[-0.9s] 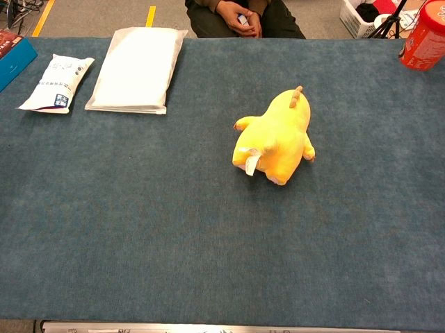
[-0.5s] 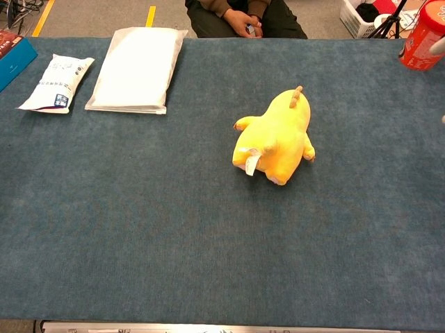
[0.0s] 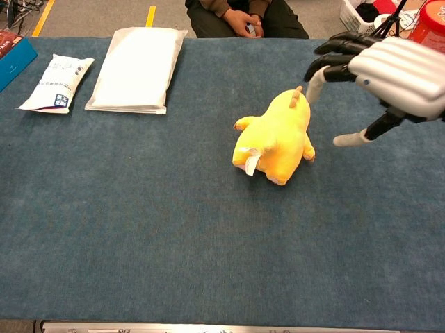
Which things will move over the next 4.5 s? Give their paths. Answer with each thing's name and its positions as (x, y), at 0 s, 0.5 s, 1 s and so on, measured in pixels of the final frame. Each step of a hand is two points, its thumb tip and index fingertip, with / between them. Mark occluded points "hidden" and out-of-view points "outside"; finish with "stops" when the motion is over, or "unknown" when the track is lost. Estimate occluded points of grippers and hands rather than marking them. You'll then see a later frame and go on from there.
white robot hand: (334, 142)/(310, 101) (293, 158)/(268, 128) (271, 158)/(250, 134) (265, 150)/(263, 136) (266, 146)/(233, 112) (263, 143)/(245, 124) (257, 142)/(265, 134) (264, 130)/(248, 115) (355, 96)/(339, 67) outside

